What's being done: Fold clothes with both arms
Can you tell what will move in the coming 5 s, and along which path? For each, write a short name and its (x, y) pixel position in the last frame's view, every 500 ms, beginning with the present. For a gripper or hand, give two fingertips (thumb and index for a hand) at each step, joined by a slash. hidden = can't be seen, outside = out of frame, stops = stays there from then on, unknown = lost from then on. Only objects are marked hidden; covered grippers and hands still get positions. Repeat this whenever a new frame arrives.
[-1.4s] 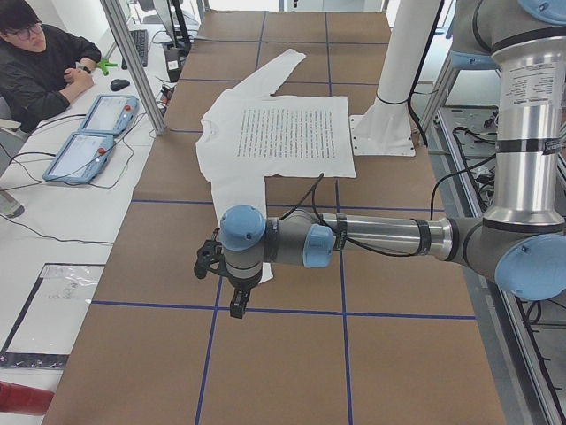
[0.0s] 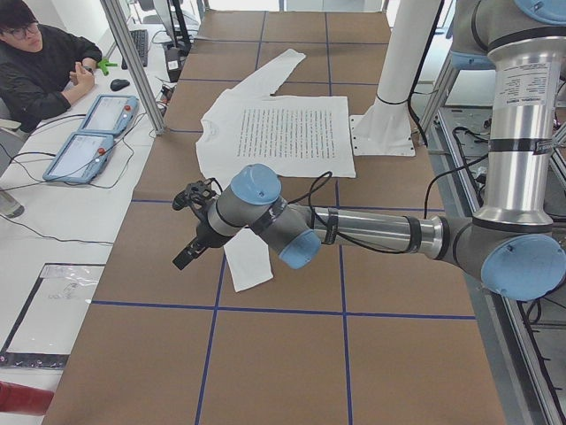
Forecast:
hand on the left: (78, 66)/(86, 70) (77, 66)/(85, 70) (77, 66)/(85, 69) (86, 70)/(94, 73) (100, 76)/(107, 79) (111, 82)/(118, 84) (111, 82)/(118, 85) (110, 82)/(117, 85) (110, 82)/(117, 86) (110, 82)/(117, 86) (109, 76)/(116, 79)
hand on the right: (73, 71)/(71, 79) (74, 70)/(71, 78) (74, 70)/(72, 77) (75, 71)/(72, 78) (75, 72)/(73, 79) (78, 72)/(77, 79) (98, 62)/(100, 66) (119, 53)/(124, 53) (130, 48)/(138, 46) (110, 59)/(122, 59) (108, 63)/(120, 64)
robot's left gripper: (179, 265)/(204, 245) (178, 262)/(202, 242) stops
robot's right gripper: (283, 2)/outside (274, 13)/(273, 6) (273, 36)/(275, 30) (284, 44)/(286, 39) (288, 49)/(289, 44) (290, 52)/(291, 48) (291, 54)/(292, 49) (291, 55)/(291, 52) (288, 53)/(288, 53) (276, 46)/(276, 46) (254, 44)/(254, 44)

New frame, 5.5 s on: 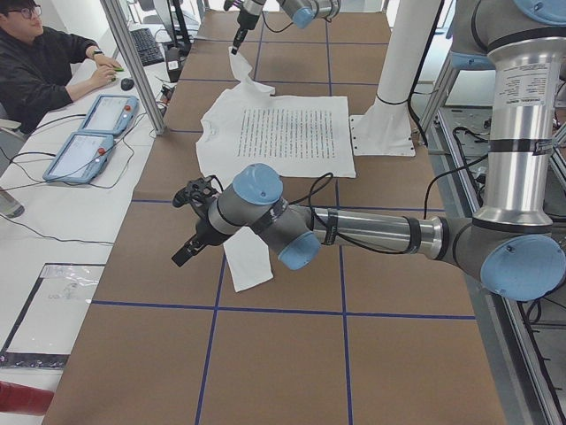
green-handled stick: (111, 67) (109, 66) (107, 64) (104, 62) (102, 58) (101, 55) (101, 55) (101, 56) (100, 56) stops
hand on the left: (109, 69)/(116, 72) (106, 69)/(113, 71) (103, 68)/(111, 70) (100, 68)/(108, 70) (97, 65)/(105, 67) (95, 63)/(103, 66) (95, 65)/(103, 68) (96, 66)/(103, 69) (96, 66)/(103, 69) (93, 66)/(101, 68) (90, 65)/(99, 67)
hand on the right: (110, 66)/(121, 67) (105, 63)/(116, 64) (101, 61)/(110, 61) (97, 58)/(104, 59) (94, 58)/(99, 61) (91, 58)/(94, 63) (91, 58)/(94, 63) (92, 57)/(96, 61) (93, 54)/(100, 54) stops
robot's left gripper: (177, 261)/(202, 241) (178, 264)/(202, 243) (178, 266)/(202, 245) (179, 268)/(203, 246) (179, 269)/(203, 248) (179, 274)/(202, 252) (191, 252)/(214, 233) (236, 251)/(251, 229) (258, 264)/(272, 243) (258, 277)/(271, 258) (261, 277)/(270, 265)
robot's right gripper: (233, 55)/(233, 55) (218, 94)/(218, 94) (233, 121)/(233, 121) (240, 132)/(240, 132) (243, 136)/(243, 134) (236, 132)/(240, 122) (220, 99)/(226, 88) (235, 58)/(236, 48) (242, 45)/(242, 36) stops

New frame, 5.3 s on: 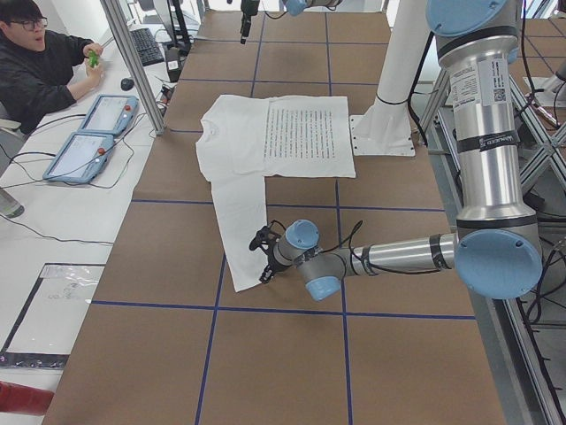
white printed long-sleeve shirt: (266, 154) (266, 154) (266, 154) (266, 152) (266, 149) (269, 144) (271, 140) (273, 138) stops
green-handled stick: (95, 56) (95, 56) (96, 56) (97, 55) (98, 54) (98, 55) (97, 54) (95, 50) (91, 47) (84, 45) (76, 43)
hand on the right: (92, 53)/(99, 54) (90, 54)/(97, 54) (89, 55)/(95, 55) (92, 55)/(99, 57) (97, 56)/(104, 61) (97, 57)/(104, 61) (95, 58)/(103, 61) (92, 58)/(100, 61) (89, 58)/(97, 60) (85, 58)/(93, 61) (82, 58)/(89, 61)
robot's left gripper: (262, 278)/(271, 266) (263, 281)/(272, 270) (266, 272)/(267, 272) (255, 246)/(255, 246) (220, 200)/(220, 199) (205, 144)/(205, 144) (228, 103)/(228, 103) (265, 94)/(265, 93) (283, 98)/(283, 98) (283, 98)/(286, 91) (262, 112)/(272, 97)
robot's right gripper: (242, 45)/(242, 35) (242, 45)/(242, 35) (242, 44)/(242, 35) (242, 44)/(242, 35) (242, 45)/(242, 36) (242, 45)/(242, 36) (242, 44)/(242, 35) (243, 44)/(243, 35) (243, 44)/(244, 35) (244, 45)/(245, 36) (246, 54)/(248, 46)

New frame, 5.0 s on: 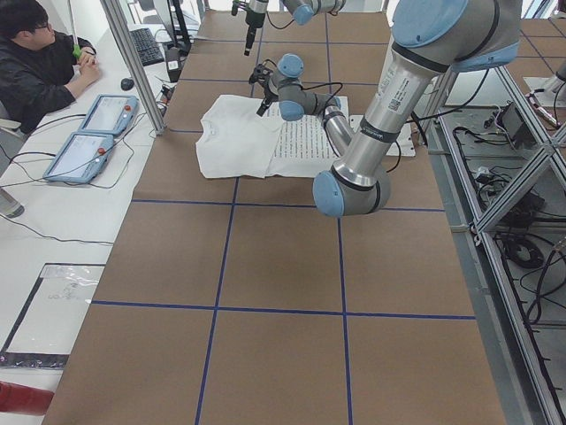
green-handled stick: (75, 42) (74, 48) (73, 52) (74, 55) (75, 55) stops
robot's left gripper: (260, 113)/(271, 98) (228, 134)/(244, 120) (218, 144)/(237, 132) stops
robot's right gripper: (246, 56)/(248, 47) (249, 87)/(250, 75) (261, 115)/(261, 100) (265, 128)/(265, 114) (267, 131)/(267, 119) (268, 131)/(268, 122) (270, 132)/(270, 124) (272, 131)/(272, 128) (270, 126)/(270, 126) (268, 121)/(268, 121) (271, 106)/(271, 106)

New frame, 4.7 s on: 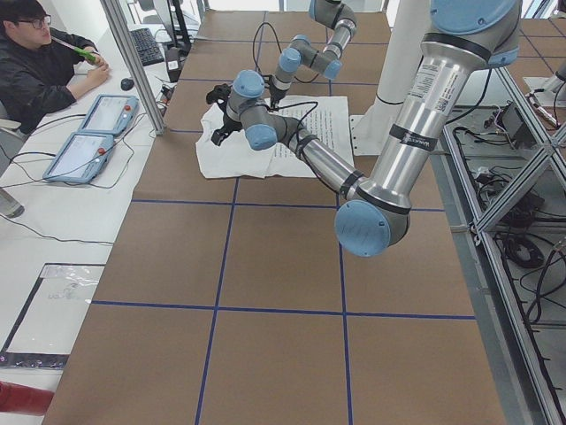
robot's left gripper: (218, 144)/(237, 131) (218, 144)/(237, 132) (218, 144)/(237, 132) (220, 144)/(238, 131) (257, 141)/(267, 123) (307, 157)/(310, 137) (340, 172)/(341, 155) (348, 177)/(348, 162) (349, 176)/(348, 167) (348, 175)/(348, 171) (348, 170)/(348, 170)
robot's right gripper: (270, 113)/(270, 113) (268, 101)/(268, 101) (266, 98)/(266, 98) (263, 94)/(263, 85) (281, 73)/(281, 63) (310, 80)/(311, 70) (320, 85)/(320, 75) stops

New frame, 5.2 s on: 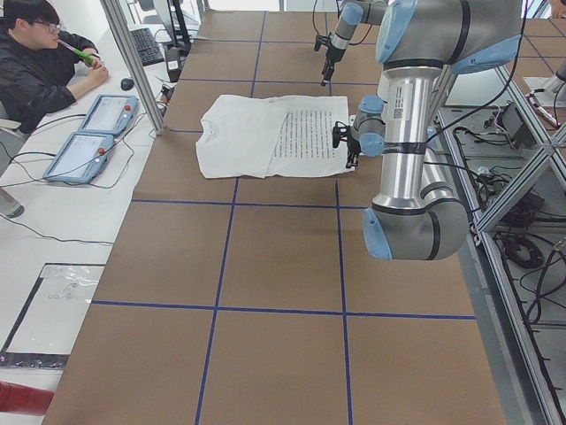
robot's left gripper: (347, 167)/(347, 167) (346, 163)/(346, 163) (347, 160)/(347, 160) (347, 157)/(347, 157) (347, 157)/(347, 156) (348, 155)/(348, 155) (348, 154)/(348, 153) stops
robot's right gripper: (322, 87)/(323, 77) (330, 90)/(330, 81) (335, 96)/(335, 88) (337, 99)/(337, 92) (338, 100)/(337, 94) (339, 101)/(338, 95) (339, 101)/(339, 95) (339, 101)/(339, 95) (340, 102)/(339, 96) (340, 100)/(340, 99) (340, 97)/(340, 97)

